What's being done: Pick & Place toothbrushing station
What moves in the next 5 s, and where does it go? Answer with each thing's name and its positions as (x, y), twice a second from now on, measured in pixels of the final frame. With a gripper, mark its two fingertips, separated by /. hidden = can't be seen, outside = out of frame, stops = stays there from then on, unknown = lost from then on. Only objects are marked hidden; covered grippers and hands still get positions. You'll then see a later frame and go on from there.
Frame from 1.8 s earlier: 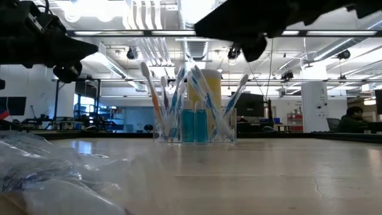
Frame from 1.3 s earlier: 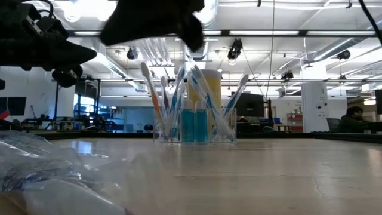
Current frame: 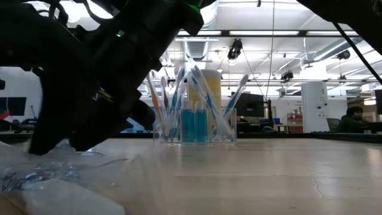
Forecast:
blue toothbrush in clear wrapper: (51, 156) (103, 150) (151, 28) hidden (247, 16) (222, 29) (201, 21) (193, 19) stops
robot's left gripper: (93, 65)/(92, 64) (93, 65)/(92, 64) (93, 66)/(92, 65) (93, 64)/(93, 63) (84, 53)/(83, 52) (94, 38)/(93, 37) (117, 32)/(107, 18) (148, 20)/outside (184, 8)/outside (202, 18)/outside (198, 8)/outside
robot's right gripper: (46, 174)/(74, 173) (81, 172)/(83, 172) (94, 19)/(95, 19) outside outside outside (183, 3)/(183, 3) outside stops

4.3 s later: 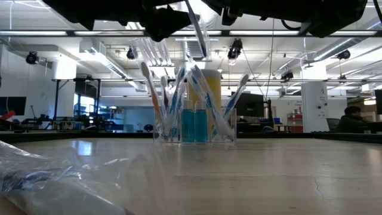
blue toothbrush in clear wrapper: (195, 18) (195, 18) (176, 20) (146, 23) (116, 25) (92, 33) (81, 47) (94, 54) (126, 70) (146, 86) (162, 98)
robot's left gripper: (197, 16)/outside (199, 7)/outside (197, 5)/outside (190, 5)/(189, 4) (122, 18)/(121, 16) (96, 44)/(95, 43) (89, 56)/(88, 55) (100, 59)/(99, 58) (139, 60)/(139, 60) (162, 77)/(162, 77) (169, 102)/(169, 101)
robot's right gripper: outside outside outside outside outside/(230, 5) (253, 19)/(252, 21) (261, 20)/(260, 22) (255, 13)/(254, 15) stops

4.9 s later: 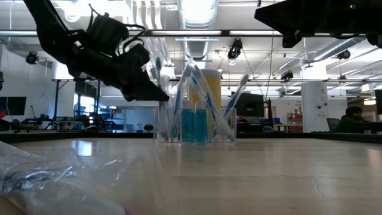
purple toothbrush in clear wrapper: (54, 190) (54, 190) (54, 190) (54, 190) (54, 190) (54, 190) (54, 190) (54, 190) (54, 190) (75, 184) (130, 169)
robot's left gripper: (169, 98)/(169, 98) (168, 96)/(169, 94) (159, 69)/(158, 62) (132, 42)/(127, 32) (102, 55)/(102, 55) (95, 59)/(95, 59) (91, 58)/(91, 58) (91, 62)/(90, 61) (88, 63)/(88, 62) (87, 67)/(87, 66) (88, 66)/(87, 65)
robot's right gripper: (255, 13)/(254, 15) (255, 13)/(254, 15) (255, 14)/(254, 15) (255, 15)/(254, 17) (259, 11)/(258, 13) (241, 29)/(240, 32) (161, 75)/(162, 77) (75, 26)/(88, 42) outside/(68, 132) outside/(75, 180) (171, 187)/(191, 176)

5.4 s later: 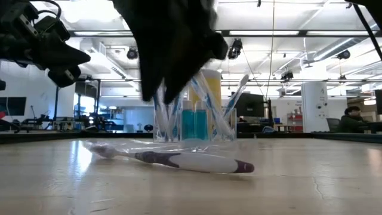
purple toothbrush in clear wrapper: (173, 158) (172, 156) (171, 154) (185, 137) (221, 95) (256, 53) (276, 24) (272, 15) (268, 6) (245, 16) (225, 47)
robot's left gripper: (88, 66)/(87, 66) (87, 67)/(87, 66) (87, 67)/(87, 66) (88, 64)/(88, 64) (89, 64)/(88, 63) (89, 64)/(88, 63) (94, 67)/(94, 67) (96, 63)/(96, 62) (98, 56)/(97, 55) stops
robot's right gripper: (155, 111)/(172, 111) (137, 161)/(163, 157) (156, 182)/(169, 176) (149, 140)/(149, 140) outside outside (280, 24)/(279, 24) (297, 35)/(297, 36) outside outside (222, 37)/(223, 37)

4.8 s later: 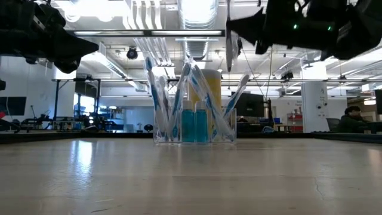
purple toothbrush in clear wrapper: (230, 35) (218, 64) (214, 87) (212, 100) stops
robot's left gripper: (98, 54)/(98, 54) (98, 54)/(98, 54) (98, 54)/(98, 54) (98, 54)/(98, 54) (98, 54)/(98, 54) (97, 42)/(97, 42) (100, 48)/(100, 48) (98, 43)/(98, 42) (95, 40)/(95, 40) (98, 63)/(98, 63) (99, 64)/(99, 64)
robot's right gripper: (227, 22)/(227, 22) (216, 59)/(216, 59) (211, 82)/(211, 82) (208, 102)/(208, 102) (207, 84)/(211, 87) (227, 46)/(229, 51) (267, 20)/(267, 21) (291, 26)/(291, 26) (299, 25)/(299, 25) (294, 48)/(294, 48) (294, 48)/(294, 48)

